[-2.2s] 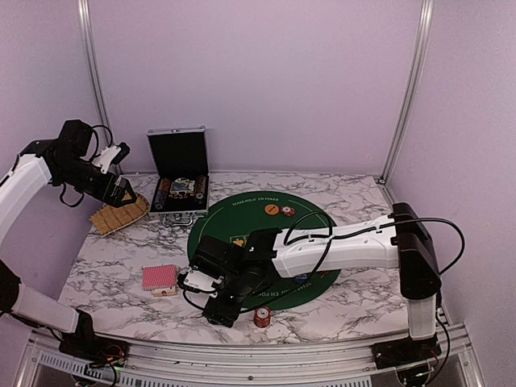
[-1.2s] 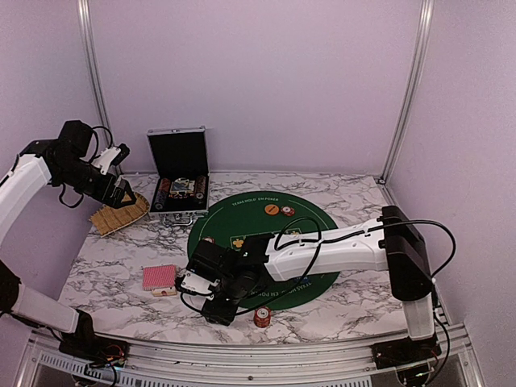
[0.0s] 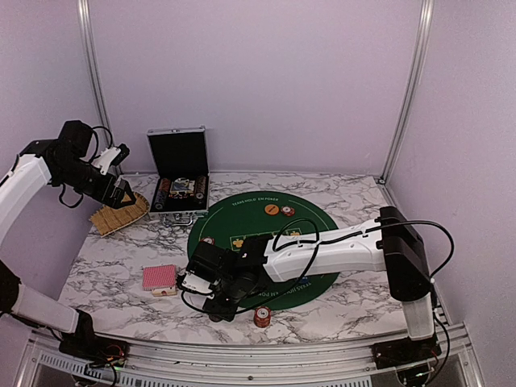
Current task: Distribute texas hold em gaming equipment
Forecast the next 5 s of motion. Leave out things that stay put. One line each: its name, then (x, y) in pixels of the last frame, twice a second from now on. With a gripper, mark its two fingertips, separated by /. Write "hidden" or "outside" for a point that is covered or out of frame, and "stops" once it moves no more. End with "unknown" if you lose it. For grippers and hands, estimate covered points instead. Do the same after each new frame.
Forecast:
robot's right gripper: (212, 315)/(217, 303) (211, 302)/(217, 290) (212, 241)/(221, 232) (218, 248)/(226, 240) (216, 250)/(225, 242) (212, 244)/(226, 232) (202, 295)/(216, 268) (211, 320)/(222, 292) (210, 319)/(217, 300) stops

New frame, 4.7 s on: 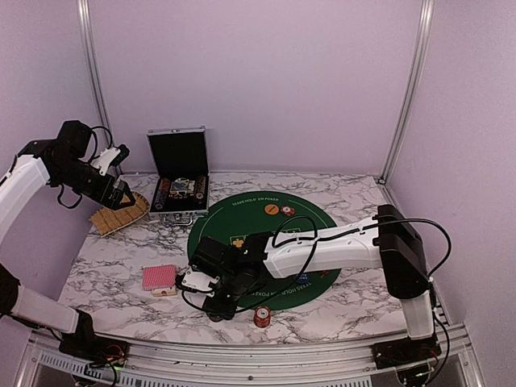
robot's right gripper: (210, 316)/(215, 302) (209, 318)/(216, 300) (210, 316)/(215, 303) (211, 314)/(216, 302) (223, 266)/(231, 256) (279, 217)/(289, 212) (296, 216)/(305, 212) (293, 214)/(309, 208) (244, 218)/(265, 204) (208, 296)/(226, 270) (212, 323)/(224, 296)

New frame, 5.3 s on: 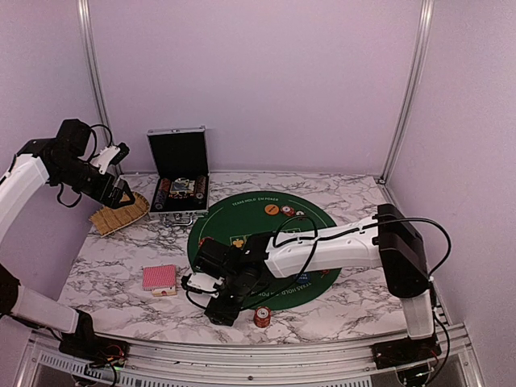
robot's left gripper: (112, 191)/(134, 201) (112, 191)/(134, 201) (112, 191)/(134, 201) (112, 191)/(134, 201) (113, 191)/(134, 202) (119, 206)/(139, 219) (124, 216)/(142, 232) (133, 241)/(146, 263) (140, 255)/(144, 284) (146, 258)/(144, 288) (150, 266)/(147, 295)
robot's right gripper: (213, 323)/(223, 302) (214, 320)/(221, 306) (214, 320)/(219, 308) (212, 315)/(217, 303) (229, 290)/(237, 279) (300, 295)/(310, 288) (302, 295)/(315, 286) (288, 269)/(310, 257) (267, 258)/(295, 246) (263, 255)/(292, 245) (261, 253)/(290, 243)

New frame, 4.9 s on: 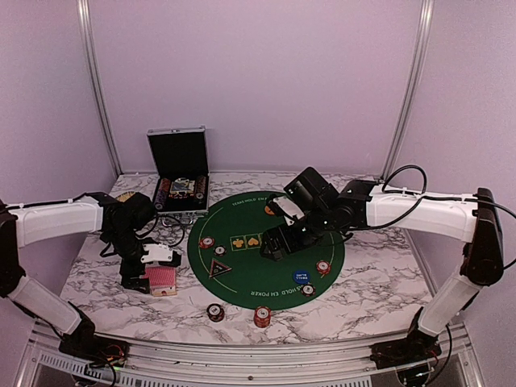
robot's left gripper: (150, 263)/(148, 292) (153, 267)/(149, 295) (152, 269)/(149, 297) (153, 264)/(150, 292) (154, 256)/(152, 285) (152, 255)/(151, 283) (154, 250)/(153, 276) (153, 258)/(151, 283) (160, 253)/(158, 277) (165, 254)/(163, 277) (166, 257)/(164, 280)
robot's right gripper: (261, 253)/(290, 243) (261, 253)/(289, 243) (261, 253)/(289, 244) (261, 253)/(289, 244) (259, 253)/(287, 244) (220, 257)/(239, 255) (199, 241)/(213, 241) (191, 251)/(200, 251) (205, 257)/(212, 257) (218, 248)/(225, 249) (221, 247)/(228, 247)

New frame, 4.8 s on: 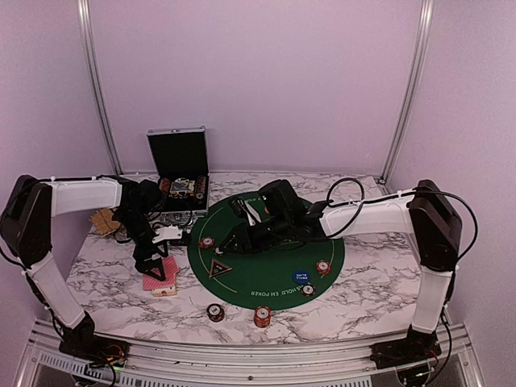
robot's left gripper: (166, 257)/(163, 279) (168, 261)/(164, 284) (164, 257)/(161, 282) (158, 255)/(155, 280) (156, 257)/(152, 282) (154, 265)/(150, 289) (156, 262)/(151, 287) (159, 251)/(155, 276) (157, 234)/(156, 252) (156, 240)/(156, 253) (155, 249)/(155, 260)
robot's right gripper: (220, 248)/(228, 248) (222, 248)/(230, 248) (223, 251)/(231, 250) (225, 252)/(233, 252) (227, 254)/(235, 253) (227, 254)/(235, 253) (228, 255)/(236, 254) (230, 253)/(238, 252) (231, 252)/(237, 251) (219, 262)/(222, 261) (220, 263)/(223, 262)

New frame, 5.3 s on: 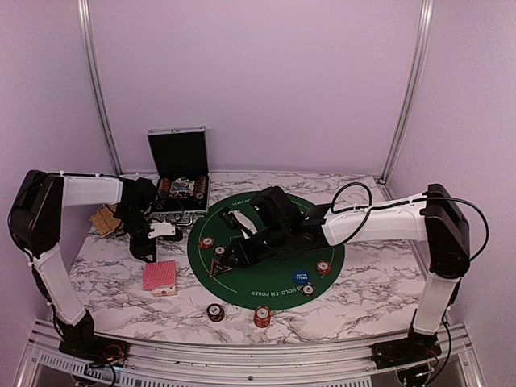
robot's left gripper: (154, 252)/(154, 264) (155, 251)/(156, 264) (162, 246)/(162, 260) (169, 248)/(168, 263) (167, 249)/(166, 265) (165, 248)/(164, 264) (161, 235)/(161, 261) (151, 217)/(153, 245) (148, 261)/(146, 286) (150, 264)/(149, 291) (149, 266)/(147, 293)
robot's right gripper: (220, 263)/(223, 262) (223, 267)/(226, 266) (225, 267)/(227, 266) (228, 269)/(230, 269) (229, 268)/(231, 267) (230, 268)/(232, 267) (231, 267)/(233, 267) (231, 266)/(237, 264) (230, 266)/(240, 262) stops

